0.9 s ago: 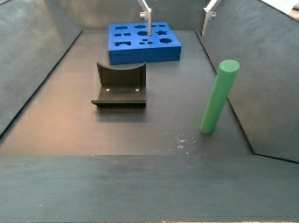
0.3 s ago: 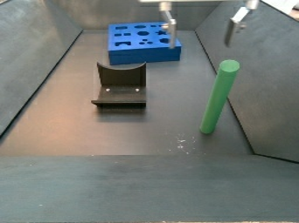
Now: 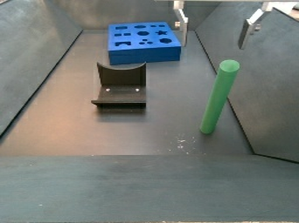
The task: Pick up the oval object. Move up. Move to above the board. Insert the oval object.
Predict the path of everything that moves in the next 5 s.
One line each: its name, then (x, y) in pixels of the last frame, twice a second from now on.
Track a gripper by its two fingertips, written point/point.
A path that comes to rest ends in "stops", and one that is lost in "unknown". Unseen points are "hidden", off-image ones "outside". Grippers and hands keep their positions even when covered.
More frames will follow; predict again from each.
green oval peg: (220, 96) (220, 96) (210, 94) (207, 92) (205, 88) (204, 82) (202, 55) (175, 32) (174, 22) (173, 11) (171, 4)
gripper: (187, 44)/(236, 47) (192, 58)/(243, 63) (198, 76)/(227, 79) (198, 72)/(220, 74) (197, 70)/(218, 73) (197, 63)/(218, 66) (196, 36)/(220, 39) outside outside outside outside

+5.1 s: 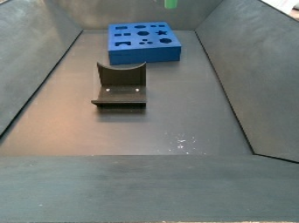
green oval peg: (171, 3) hidden hidden (150, 0) (145, 1) (141, 3) (139, 5) (138, 8) (137, 10) (139, 12) (141, 13)

